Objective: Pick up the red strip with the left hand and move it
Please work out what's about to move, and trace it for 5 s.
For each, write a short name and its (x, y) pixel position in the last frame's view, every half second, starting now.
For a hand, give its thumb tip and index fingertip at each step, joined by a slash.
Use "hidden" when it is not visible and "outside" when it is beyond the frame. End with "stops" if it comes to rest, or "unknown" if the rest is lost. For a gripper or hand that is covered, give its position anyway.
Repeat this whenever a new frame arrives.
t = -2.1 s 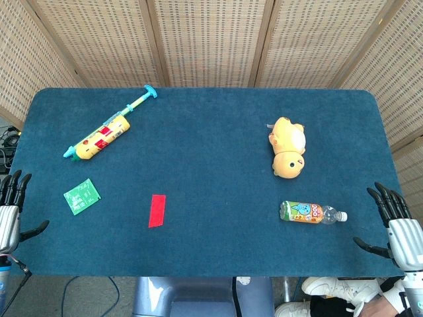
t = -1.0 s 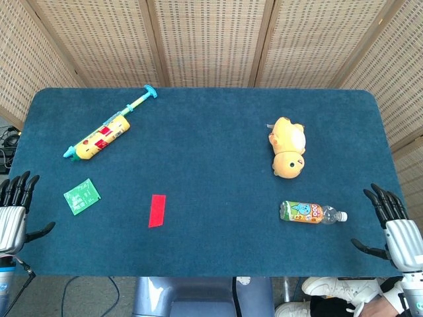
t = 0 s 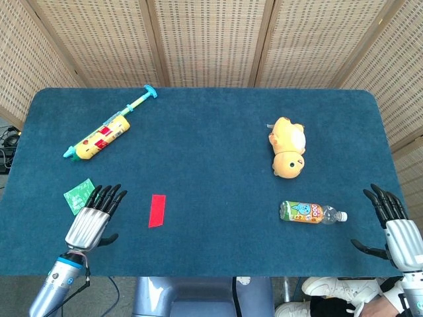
left robot hand: (118, 235)/(126, 191) (136, 229)/(147, 194) (142, 229)/(153, 195) (148, 230)/(159, 196) (154, 229)/(166, 196) (155, 223)/(165, 192) (151, 215)/(162, 189) (151, 218)/(161, 193) (153, 226)/(163, 192) stops

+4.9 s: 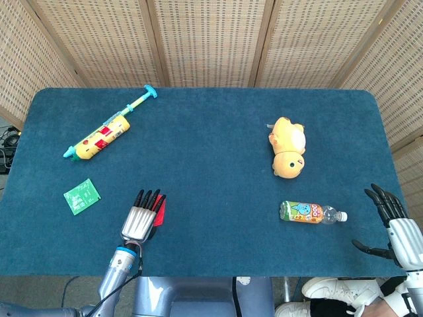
red strip with pale underside: (157, 211) (157, 207) (157, 208) (157, 208) (157, 207) (157, 206) (156, 203) (154, 198) (151, 186) (149, 173) (154, 180)
left robot hand: (155, 227)/(165, 195) (152, 221)/(161, 193) (153, 223)/(159, 205) (153, 222)/(155, 213) (152, 221)/(153, 213) (151, 217)/(153, 211) (148, 208)/(150, 202) (145, 195)/(147, 189) (142, 181)/(143, 176) (141, 173)/(142, 168) (144, 180)/(145, 175)

